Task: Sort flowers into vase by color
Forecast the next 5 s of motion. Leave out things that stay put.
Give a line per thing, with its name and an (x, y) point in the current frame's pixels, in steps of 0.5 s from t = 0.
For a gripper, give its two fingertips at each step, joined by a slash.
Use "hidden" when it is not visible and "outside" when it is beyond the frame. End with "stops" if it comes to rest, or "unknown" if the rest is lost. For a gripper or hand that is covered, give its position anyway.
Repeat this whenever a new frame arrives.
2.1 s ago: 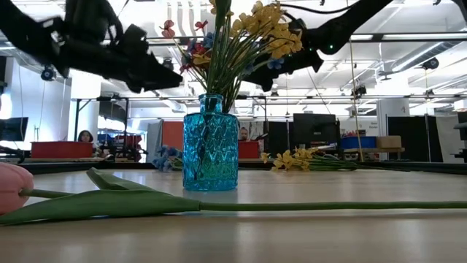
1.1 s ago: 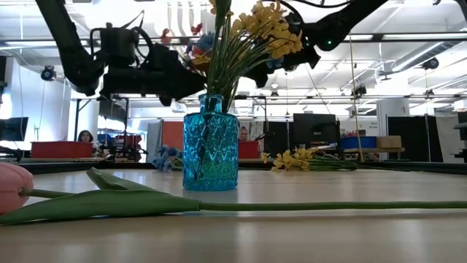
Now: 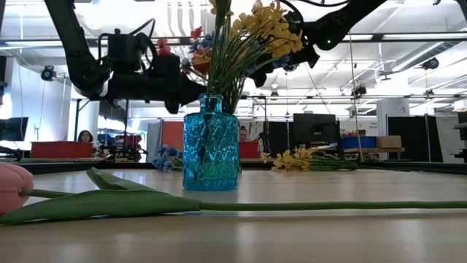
yellow flower bunch: (315, 161) (315, 161) (315, 161) (315, 161) (315, 161) (315, 161) (315, 161) (319, 158) (320, 114) (310, 32) (306, 9)
robot's left gripper: (211, 91)/(211, 91) (210, 93)/(212, 88) (200, 101)/(202, 92) (184, 102)/(186, 93) (174, 100)/(175, 90) (172, 99)/(172, 90) (170, 104)/(171, 94) (172, 96)/(173, 84) (170, 73)/(170, 60) (158, 6)/outside outside
robot's right gripper: (234, 62)/(233, 71) (235, 64)/(234, 74) (251, 79)/(254, 86) (295, 112)/(301, 116) (322, 135)/(334, 136) (338, 163)/(346, 158) (345, 172)/(354, 169) (346, 172)/(347, 172) (331, 126)/(331, 126) (311, 55)/(312, 56) outside

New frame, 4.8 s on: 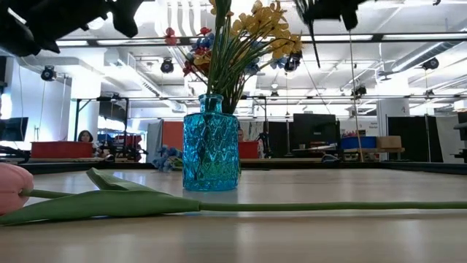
yellow flower bunch: (306, 9) hidden hidden hidden hidden hidden hidden hidden (174, 4) (186, 4) (195, 5)
robot's right gripper: (302, 21)/(302, 22) outside outside outside outside outside outside outside outside stops

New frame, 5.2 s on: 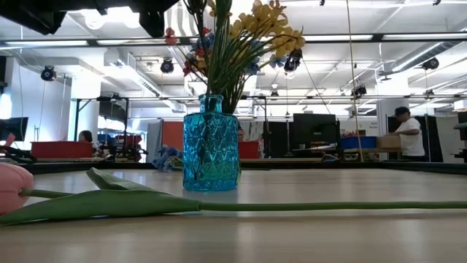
yellow flower bunch: (196, 6) (193, 6) (195, 10) (196, 16) (194, 33) (192, 46) (192, 49) (194, 50) (201, 51) stops
blue glass vase: (210, 146) (210, 146) (210, 146) (210, 146) (210, 146) (210, 146) (210, 146) (211, 146) (214, 147) (220, 147) (221, 147)
robot's left gripper: outside outside outside outside (208, 17)/outside (197, 36)/(193, 11) (182, 47)/(177, 27) (186, 26)/(186, 23) (195, 25)/(195, 24) (205, 33)/(205, 33) (199, 43)/(198, 33)

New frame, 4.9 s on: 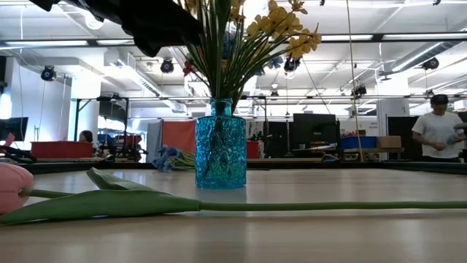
yellow flower bunch: (205, 53) (199, 53) (194, 54) stops
robot's left gripper: (201, 39)/(201, 31) (185, 44)/(181, 26) (146, 59)/(135, 46) (131, 55)/(127, 47) (130, 60)/(125, 50) (130, 60)/(127, 50) (129, 63)/(130, 54) (129, 64)/(129, 56) (128, 67)/(128, 59) (123, 75)/(125, 70) (119, 79)/(122, 74)
robot's right gripper: outside outside (268, 8)/(278, 17) (285, 61)/(295, 65) (284, 114)/(292, 116) (276, 155)/(280, 157) (267, 157)/(270, 159) (261, 159)/(264, 160) (263, 163)/(268, 164) (263, 169)/(269, 169) (257, 172)/(264, 173)

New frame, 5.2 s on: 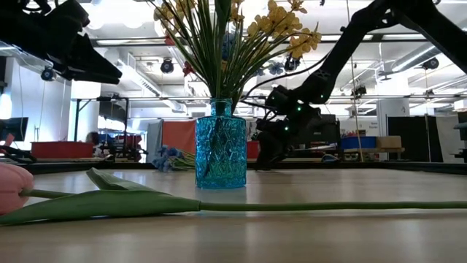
blue flower bunch: (198, 161) (204, 161) (209, 161) (248, 161) (296, 162) (310, 163) (310, 163) (312, 162) (312, 162) (311, 134) (309, 99)
robot's left gripper: (118, 80)/(121, 75) (118, 80)/(121, 75) (117, 82)/(120, 77) (116, 81)/(120, 76) (116, 81)/(120, 76) (119, 77)/(122, 70) (121, 70)/(126, 60) (124, 68)/(129, 57) (125, 66)/(130, 54) (131, 58)/(137, 42) (143, 62)/(151, 48)
robot's right gripper: (261, 175)/(267, 176) (270, 180)/(272, 180) (271, 177)/(271, 177) (309, 171)/(309, 171) (386, 153)/(386, 153) (353, 130)/(362, 134) (313, 161)/(330, 165) (319, 170)/(334, 167) (321, 177)/(332, 175) (327, 170)/(327, 170) (313, 134)/(314, 134)

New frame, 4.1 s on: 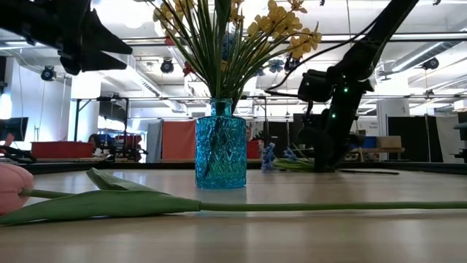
blue flower bunch: (312, 162) (310, 127) (309, 92) (308, 57) (288, 45) (268, 33) (259, 29) (246, 54) stops
robot's left gripper: (126, 65)/(131, 52) (134, 58)/(139, 42) (144, 64)/(153, 51) (170, 81)/(178, 71) (188, 97)/(196, 88) (195, 111)/(203, 103) (200, 110)/(208, 102) (202, 103)/(208, 96) (204, 116)/(209, 111) (207, 130)/(213, 127) (220, 128)/(226, 123)
robot's right gripper: (321, 176)/(330, 176) (324, 165)/(325, 165) (306, 121)/(307, 121) (304, 77)/(304, 77) (276, 69)/(276, 69) (265, 34)/(265, 35) (255, 23)/(255, 23) (241, 41)/(241, 42) (240, 43)/(241, 43) stops

